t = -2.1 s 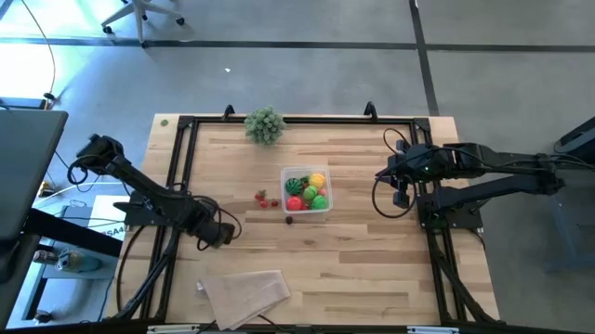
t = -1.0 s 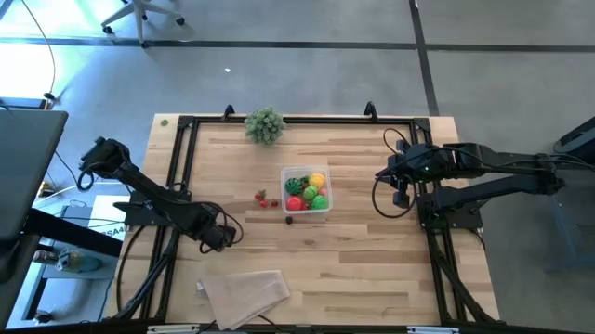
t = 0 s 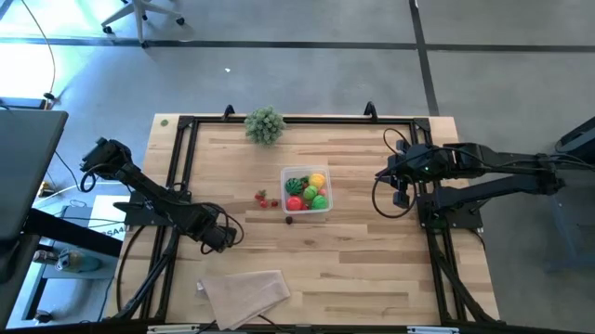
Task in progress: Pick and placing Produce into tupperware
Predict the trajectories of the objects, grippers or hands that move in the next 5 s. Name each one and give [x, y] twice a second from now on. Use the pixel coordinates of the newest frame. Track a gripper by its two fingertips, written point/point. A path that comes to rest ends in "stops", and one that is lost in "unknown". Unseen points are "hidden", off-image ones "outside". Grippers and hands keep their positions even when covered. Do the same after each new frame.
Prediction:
robot's left gripper: [208, 235]/[217, 237] [208, 235]/[216, 237] [209, 235]/[215, 236] [210, 235]/[215, 236] [211, 232]/[217, 233] [229, 206]/[234, 208] [265, 173]/[270, 177] [293, 173]/[297, 177] stops

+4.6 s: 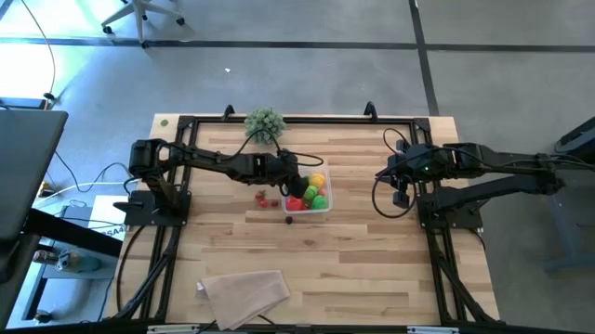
robot's left gripper: [295, 173]/[299, 177] [294, 173]/[299, 177] [290, 169]/[296, 174] [255, 182]/[264, 185] [252, 186]/[263, 190] [253, 189]/[264, 193] [254, 192]/[266, 196] stops

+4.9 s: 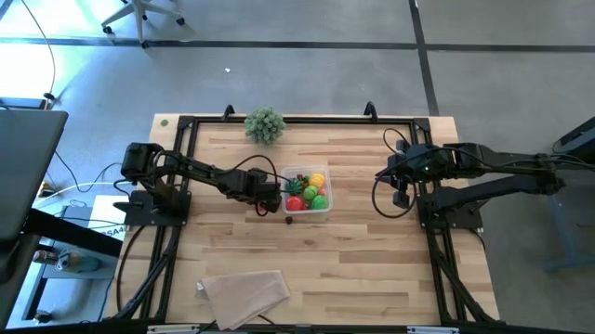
robot's left gripper: [254, 193]/[265, 198] [256, 194]/[264, 197] [256, 193]/[263, 196] [257, 191]/[264, 194] [272, 169]/[279, 173] [290, 166]/[296, 169] [293, 172]/[300, 176] [288, 174]/[294, 178] stops

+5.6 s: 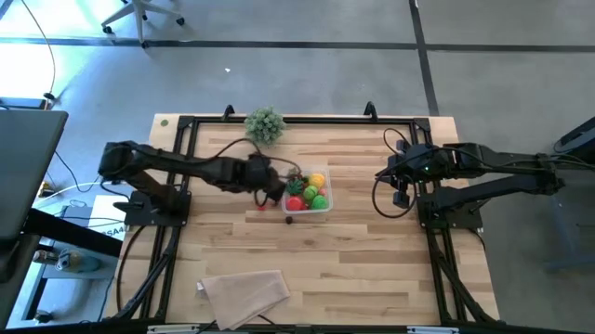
robot's left gripper: [266, 175]/[274, 179] [248, 198]/[255, 206] [255, 201]/[260, 209] [258, 201]/[263, 209] stops

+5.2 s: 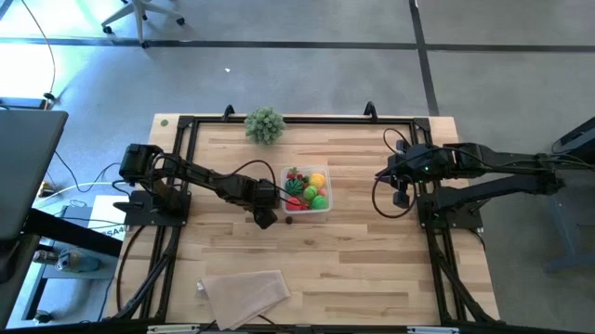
bright red strawberry: hidden hidden [283, 176] [293, 182] [300, 190] [301, 193] stops
robot's left gripper: [260, 202]/[264, 207] [262, 192]/[266, 197] [276, 176]/[279, 181] [294, 179]/[297, 184] [297, 188]/[300, 194] [294, 193]/[297, 198] [294, 193]/[298, 199] [298, 191]/[302, 198] [275, 190]/[279, 196] [258, 200]/[263, 206] [260, 205]/[265, 210]

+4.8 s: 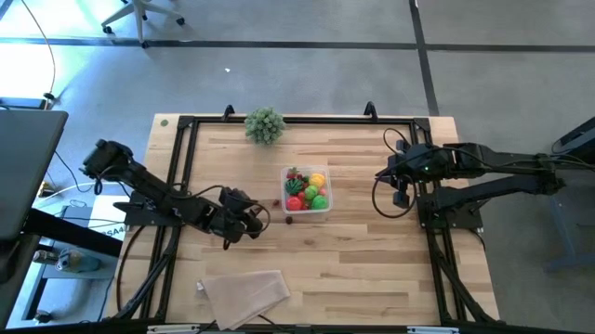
robot's left gripper: [259, 202]/[263, 208] [262, 205]/[266, 210] [269, 201]/[272, 208] [272, 199]/[273, 207] [275, 200]/[276, 207] stops

